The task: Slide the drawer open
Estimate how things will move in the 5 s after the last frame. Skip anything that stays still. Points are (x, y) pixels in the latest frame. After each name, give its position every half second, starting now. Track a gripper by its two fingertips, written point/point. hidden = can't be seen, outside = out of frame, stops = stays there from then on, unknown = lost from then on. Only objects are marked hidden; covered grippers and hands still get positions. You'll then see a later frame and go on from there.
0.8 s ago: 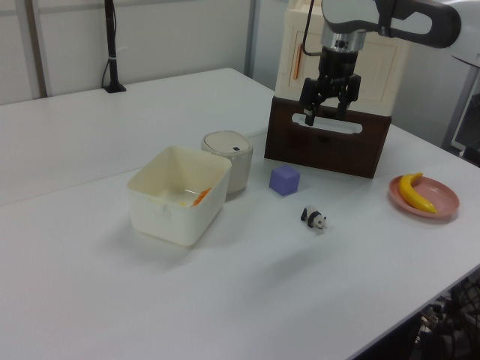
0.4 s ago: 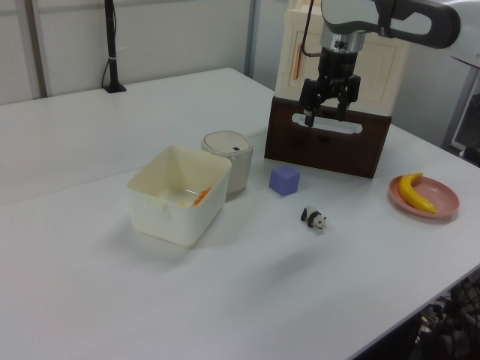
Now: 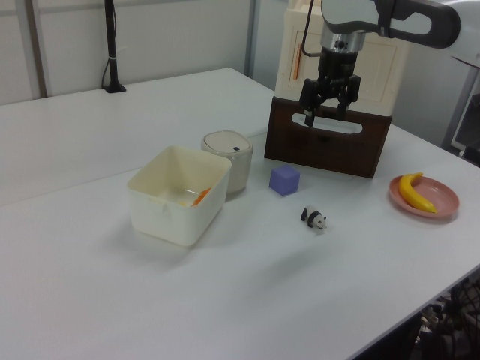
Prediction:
gripper: (338, 120)/(310, 125) (338, 120)/(310, 125) (334, 126)/(312, 130) (343, 121)/(329, 131) (331, 127)/(321, 142) (330, 124)/(320, 139) (330, 126)/(321, 142) (324, 135)/(316, 150) (309, 142)/(302, 157) (297, 146)/(287, 161) (303, 139)/(275, 148)

